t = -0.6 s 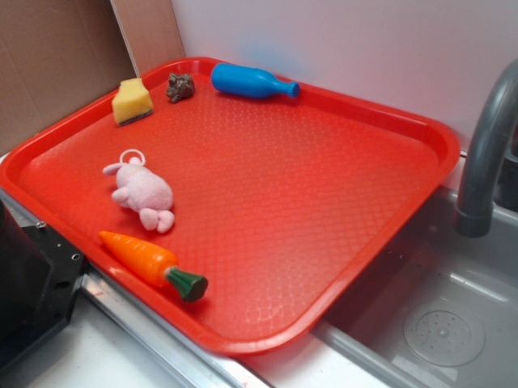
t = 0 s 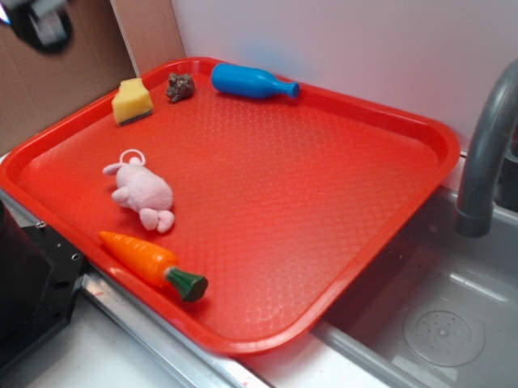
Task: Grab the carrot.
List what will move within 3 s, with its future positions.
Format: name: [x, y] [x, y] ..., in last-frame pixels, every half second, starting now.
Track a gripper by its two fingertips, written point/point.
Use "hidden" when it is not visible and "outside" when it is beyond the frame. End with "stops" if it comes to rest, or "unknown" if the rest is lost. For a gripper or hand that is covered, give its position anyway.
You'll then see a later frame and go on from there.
orange toy carrot: [153, 264] [153, 264] [153, 264] [153, 264] [157, 264] [170, 249] [185, 224]
robot's right gripper: [21, 21]/[53, 42] [60, 59]/[82, 90] [81, 89]/[95, 127] [131, 159]/[101, 219] [161, 224]/[120, 277] [200, 220]/[163, 268] [205, 220]/[184, 257]

